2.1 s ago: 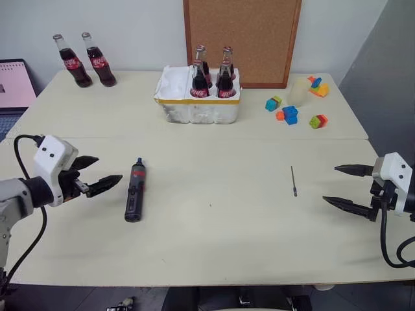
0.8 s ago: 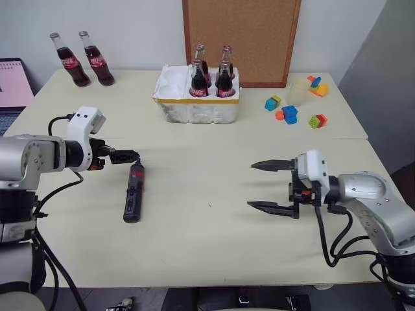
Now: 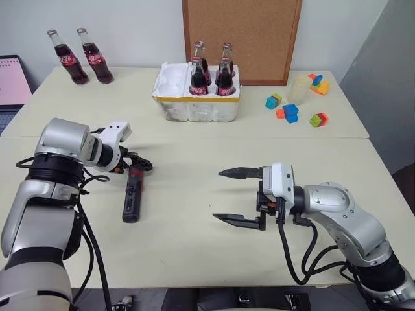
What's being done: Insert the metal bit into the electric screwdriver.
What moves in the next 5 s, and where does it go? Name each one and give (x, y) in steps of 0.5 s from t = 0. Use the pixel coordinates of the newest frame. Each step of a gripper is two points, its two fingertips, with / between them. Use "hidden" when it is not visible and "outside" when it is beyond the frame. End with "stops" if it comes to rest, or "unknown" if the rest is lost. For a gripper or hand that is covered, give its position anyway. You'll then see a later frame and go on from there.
black electric screwdriver: (135, 191) (133, 190) (140, 184) (186, 154) (198, 156) (199, 161) (210, 163) (219, 162) (220, 161) (222, 162) (223, 164)
thin metal bit: (296, 181) (296, 181) (296, 181) (296, 181) (296, 181) (296, 181) (296, 181) (296, 181) (296, 181) (291, 170) (286, 156)
left gripper: (138, 160)/(152, 168) (139, 161)/(152, 167) (148, 156)/(160, 161) (190, 125)/(200, 133) (199, 129)/(210, 138) (198, 135)/(210, 143) (210, 137)/(222, 147) (220, 137)/(231, 148) (224, 136)/(235, 148) (225, 137)/(236, 149) (227, 137)/(237, 150)
right gripper: (218, 173)/(212, 214) (221, 175)/(215, 216) (227, 173)/(221, 215) (244, 158)/(237, 200) (254, 151)/(246, 194) (258, 152)/(251, 194) (278, 152)/(266, 184) (304, 163)/(289, 177) (299, 181)/(296, 184) (293, 169)/(290, 171) (287, 155)/(285, 157)

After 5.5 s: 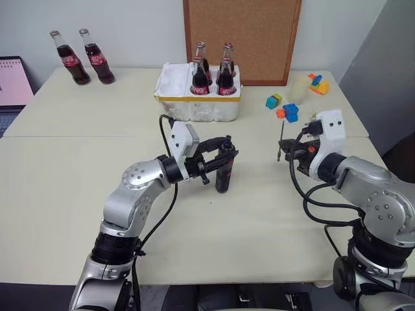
black electric screwdriver: (225, 165) (226, 164) (228, 167) (231, 180) (232, 185) stops
thin metal bit: (281, 141) (266, 120) (253, 108) (253, 125) (251, 136) (245, 139) (242, 147) (244, 148) (241, 147) (240, 147) (241, 150)
left gripper: (230, 138)/(239, 152) (231, 137)/(240, 150) (233, 141)/(242, 154) (238, 156)/(244, 173) (241, 163)/(245, 181) stops
right gripper: (281, 141)/(279, 143) (265, 120)/(263, 122) (251, 108)/(250, 111) (251, 125)/(250, 129) (248, 136)/(247, 140) (243, 139)/(242, 143) (240, 146)/(239, 150) (241, 148)/(241, 152) (239, 148)/(238, 151) (237, 148)/(237, 152) (238, 151)/(238, 155)

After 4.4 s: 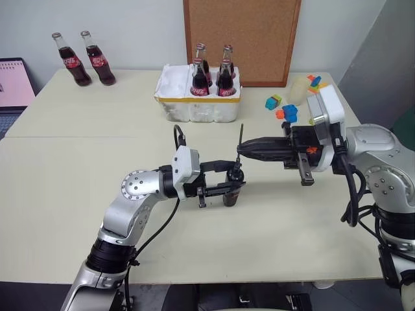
right gripper: (237, 147)/(237, 151) (238, 152)/(237, 155) (240, 150)/(240, 154) (240, 152)/(240, 156) (232, 155)/(233, 159) (238, 154)/(238, 157) (236, 151)/(237, 155) (237, 152)/(237, 156) (236, 154)/(236, 158) stops

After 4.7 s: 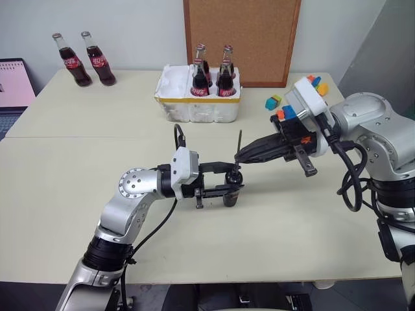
black electric screwdriver: (231, 187) (231, 187) (231, 187) (231, 186) (231, 186) (230, 186) (230, 186) (232, 181) (228, 156) (223, 160) (225, 162)
thin metal bit: (238, 150) (240, 151) (241, 152) (230, 156) (231, 152) (234, 152) (233, 155) (239, 146) (249, 123) (263, 158) (269, 169)
left gripper: (240, 166)/(244, 185) (240, 166)/(244, 185) (240, 166)/(244, 185) (239, 165)/(243, 185) (238, 165)/(242, 185) (237, 165)/(241, 185) (238, 166)/(242, 185) (240, 160)/(245, 178) (238, 137)/(244, 153) (240, 155)/(244, 167) (214, 156)/(219, 171)
right gripper: (235, 155)/(235, 159) (235, 157)/(236, 161) (235, 158)/(236, 162) (230, 160)/(231, 164) (229, 158)/(231, 162) (230, 160)/(231, 164) (230, 158)/(233, 169) (246, 144)/(250, 172) (278, 141)/(273, 178) (298, 152)/(283, 187) (308, 154)/(292, 188)

